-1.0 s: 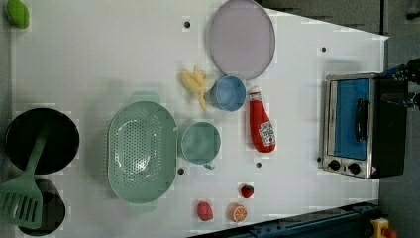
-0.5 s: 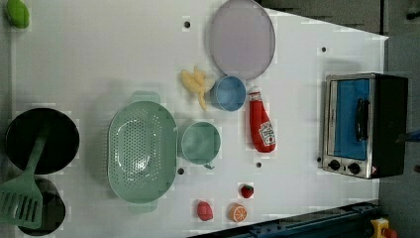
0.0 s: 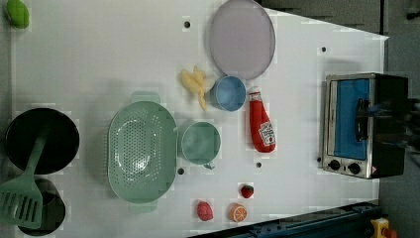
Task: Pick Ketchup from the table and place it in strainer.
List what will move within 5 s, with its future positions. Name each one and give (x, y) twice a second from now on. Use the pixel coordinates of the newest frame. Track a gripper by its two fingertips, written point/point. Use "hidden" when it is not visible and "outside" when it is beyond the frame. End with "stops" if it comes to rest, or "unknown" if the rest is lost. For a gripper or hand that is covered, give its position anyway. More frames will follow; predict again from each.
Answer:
red ketchup bottle: (261, 123) (261, 123) (261, 123) (261, 123) (263, 124) (278, 124) (286, 119) (285, 108) (197, 141) (159, 151) (142, 151)
black robot gripper: (358, 114)/(381, 142) (303, 118)/(322, 128) (270, 126)/(288, 124) (256, 127)/(276, 125) (250, 131)/(271, 128) (264, 133)/(285, 130) (271, 130)/(293, 130) (265, 121)/(293, 127) (179, 156)/(206, 159) (141, 164)/(168, 164) (134, 166)/(162, 167)

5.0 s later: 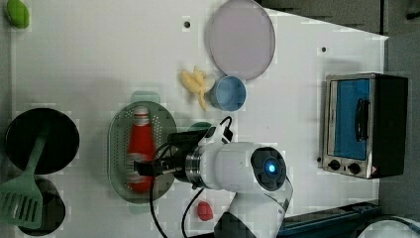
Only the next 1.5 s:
black robot gripper: (134, 166)/(161, 167) (186, 148)/(214, 152) (266, 114)/(293, 130) (354, 94)/(368, 123)

